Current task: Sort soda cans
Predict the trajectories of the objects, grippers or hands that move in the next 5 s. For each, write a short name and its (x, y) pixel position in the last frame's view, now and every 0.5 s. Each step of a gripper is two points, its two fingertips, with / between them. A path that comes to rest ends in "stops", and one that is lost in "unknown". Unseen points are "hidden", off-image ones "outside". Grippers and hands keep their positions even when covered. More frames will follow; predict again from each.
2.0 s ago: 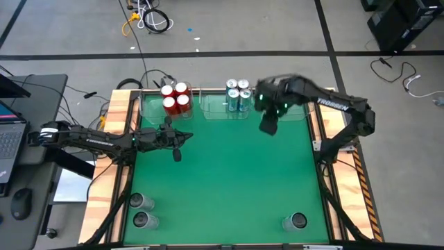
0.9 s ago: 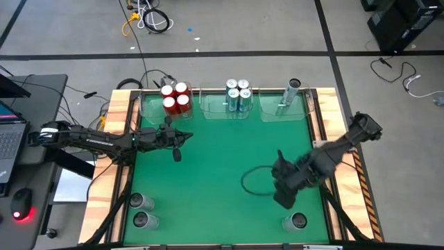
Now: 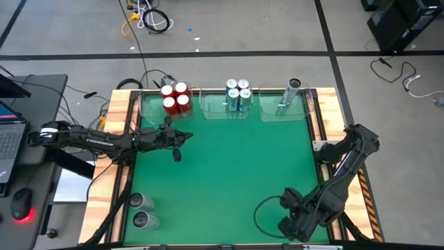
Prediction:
robot's right gripper: (290, 227)/(302, 214) (289, 231)/(301, 217) (289, 217)/(297, 207) (270, 160)/(276, 150) (269, 105)/(276, 95) (271, 93)/(277, 84) (270, 93)/(276, 85) (268, 89)/(275, 80) (271, 90)/(278, 82) (269, 89)/(277, 81) (272, 89)/(280, 80)

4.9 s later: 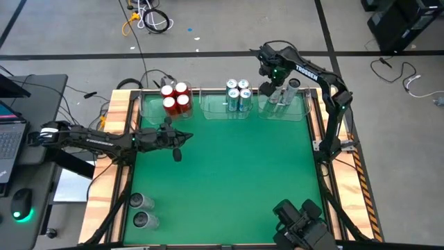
robot's left gripper: (193, 135)/(193, 135) (194, 134)/(194, 134) (197, 136)/(197, 136) (188, 150)/(188, 150) (160, 171)/(160, 171) (140, 192)/(140, 193) (142, 192)/(142, 192) (141, 190)/(140, 196) (139, 195)/(139, 196) (140, 193)/(139, 193) (140, 195)/(140, 197)
robot's right gripper: (271, 90)/(279, 82) (271, 89)/(280, 79) (273, 82)/(281, 73) (269, 69)/(274, 62) (242, 82)/(243, 81) (230, 109)/(230, 108) (226, 122)/(226, 121) stops

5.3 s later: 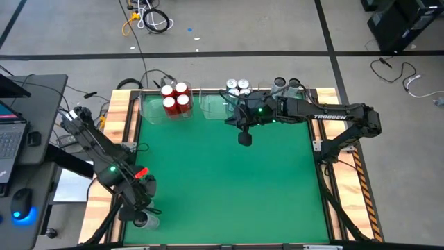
silver soda can with dark top: (142, 202) (142, 202) (142, 202) (142, 202) (142, 202) (142, 202) (142, 202) (143, 202) (145, 197) (158, 185) (180, 177)
robot's left gripper: (139, 197)/(138, 202) (138, 197)/(137, 202) (139, 195)/(138, 201) (141, 189)/(140, 195) (141, 191)/(140, 197) (140, 195)/(139, 198) (138, 196)/(137, 200) (141, 193)/(140, 198) (142, 193)/(142, 193) (148, 185)/(148, 185) (158, 182)/(158, 182)
robot's right gripper: (225, 123)/(225, 122) (225, 123)/(225, 122) (225, 123)/(225, 122) (225, 124)/(225, 123) (225, 126)/(225, 125) (225, 127)/(225, 125) (225, 127)/(225, 125) (225, 127)/(225, 125) (225, 127)/(225, 125) (225, 126)/(225, 125) (219, 143)/(219, 142)

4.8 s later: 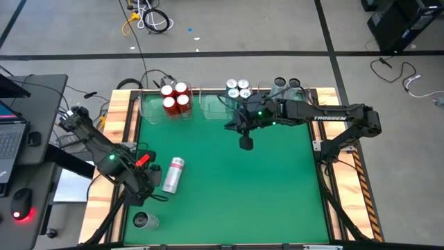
silver soda can with dark top: (173, 175) (189, 179) (206, 184) (218, 188) hidden hidden hidden hidden hidden hidden (258, 110)
robot's left gripper: (152, 181)/(152, 181) (167, 184)/(167, 184) (174, 182)/(174, 182) (176, 180)/(176, 180) stops
robot's right gripper: (225, 129)/(225, 128) (210, 160)/(209, 156) (208, 184)/(204, 174) (223, 197)/(215, 189) (215, 199)/(210, 187) (213, 206)/(205, 193) (211, 204)/(204, 191) (216, 198)/(208, 186) (201, 188)/(196, 178) (210, 154)/(209, 142) (247, 106)/(256, 97)

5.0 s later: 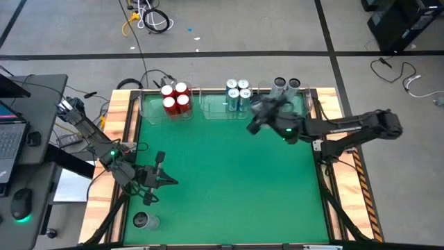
silver soda can with dark top: (258, 110) (290, 101) (296, 96) (291, 99) (290, 102) stops
robot's left gripper: (178, 183)/(178, 183) (178, 183)/(178, 183) (178, 183)/(178, 183) (178, 183)/(178, 183) (178, 183)/(178, 183) (178, 183)/(178, 183) (178, 183)/(178, 183) (178, 183)/(178, 183) (178, 183)/(178, 183) (178, 183)/(178, 183) (170, 192)/(170, 192)
robot's right gripper: (247, 106)/(256, 97) (284, 92)/(296, 90) (291, 85)/(302, 84) (287, 87)/(298, 86) (285, 89)/(297, 88) (283, 90)/(293, 89) (285, 89)/(297, 89) (284, 88)/(297, 87) (279, 85)/(294, 83) (279, 85)/(295, 83) (259, 106)/(265, 102)

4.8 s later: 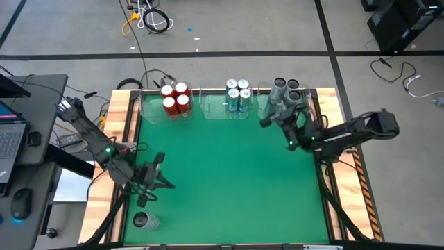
robot's left gripper: (175, 187)/(175, 187) (159, 205)/(159, 205) (148, 219)/(149, 224) (145, 211)/(149, 223) (137, 207)/(140, 220) (138, 212)/(140, 225) (140, 216)/(142, 229) (141, 213)/(142, 225) (145, 210)/(145, 215) (148, 209)/(148, 209) (150, 207)/(150, 207)
robot's right gripper: (269, 97)/(280, 92) (248, 115)/(255, 110) (245, 122)/(254, 113) (243, 123)/(253, 114) (243, 123)/(253, 114) (243, 123)/(253, 114) (243, 123)/(253, 114) (232, 143)/(236, 132) (201, 170)/(201, 163) (185, 182)/(185, 175) (186, 186)/(185, 179)

